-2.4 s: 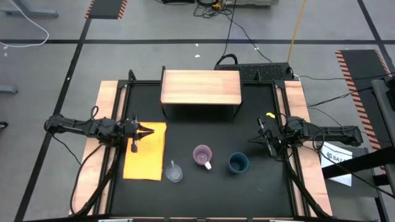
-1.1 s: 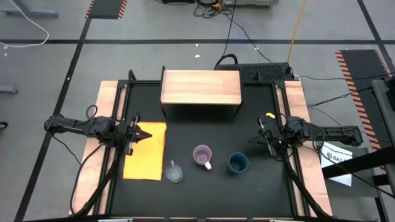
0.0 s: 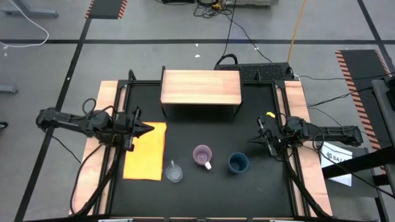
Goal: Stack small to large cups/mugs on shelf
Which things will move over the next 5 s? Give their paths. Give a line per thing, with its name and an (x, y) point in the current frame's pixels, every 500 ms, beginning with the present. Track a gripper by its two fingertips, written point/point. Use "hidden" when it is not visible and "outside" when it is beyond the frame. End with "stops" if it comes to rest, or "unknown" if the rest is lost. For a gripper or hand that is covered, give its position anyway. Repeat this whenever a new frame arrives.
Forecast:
left gripper: (154, 129)/(154, 128) (161, 132)/(161, 131) (166, 141)/(166, 139) (166, 151)/(166, 150) (168, 159)/(169, 158) (169, 164)/(171, 162) (172, 164)/(173, 162) (175, 162)/(175, 161) (175, 160)/(175, 158) (173, 157)/(173, 156) (171, 158)/(171, 157)

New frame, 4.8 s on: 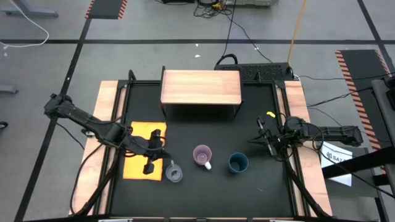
left gripper: (171, 157)/(171, 155) (171, 160)/(172, 159) (171, 162)/(173, 160) (171, 162)/(173, 160) (169, 164)/(173, 158) (168, 167)/(174, 157) (167, 169)/(175, 157) (168, 170)/(175, 157) stops

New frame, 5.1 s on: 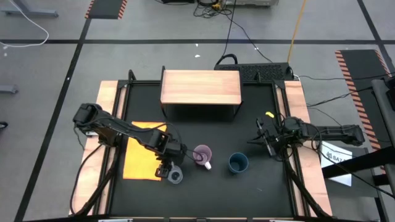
left gripper: (171, 169)/(179, 157) (173, 170)/(180, 158) (173, 171)/(180, 160) (172, 172)/(181, 161) (174, 173)/(181, 163) (174, 173)/(181, 164) (174, 173)/(181, 165) (174, 174)/(180, 165) (175, 174)/(180, 167) stops

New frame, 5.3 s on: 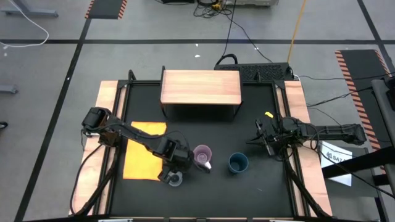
clear plastic measuring cup: (174, 176) (174, 175) (173, 175) (173, 167) (172, 160) (171, 154) (166, 146) (158, 132) (149, 122) (140, 122) (131, 123)
left gripper: (173, 174)/(177, 169) (172, 173)/(176, 168) (171, 173)/(175, 168) (170, 165)/(173, 160) (169, 158)/(172, 153) (167, 152)/(170, 147) (161, 143)/(163, 138) (152, 129)/(154, 124) (143, 118)/(145, 113) (135, 118)/(136, 114) (127, 119)/(128, 114)

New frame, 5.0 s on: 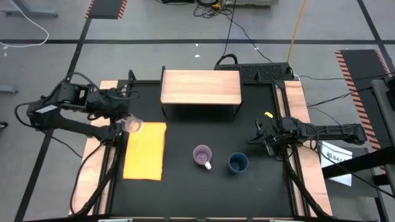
clear plastic measuring cup: (131, 123) (131, 129) (132, 129) (134, 128) (140, 129) (145, 130) (154, 115) (158, 101) (163, 89) (169, 80) (169, 75)
left gripper: (127, 119)/(128, 114) (128, 124)/(129, 120) (129, 124)/(130, 120) (132, 122)/(133, 118) (138, 123)/(139, 120) (143, 124)/(143, 121) (148, 110)/(148, 107) (152, 96)/(151, 93) (158, 84)/(157, 81) (166, 74)/(164, 71) (166, 68)/(165, 65)

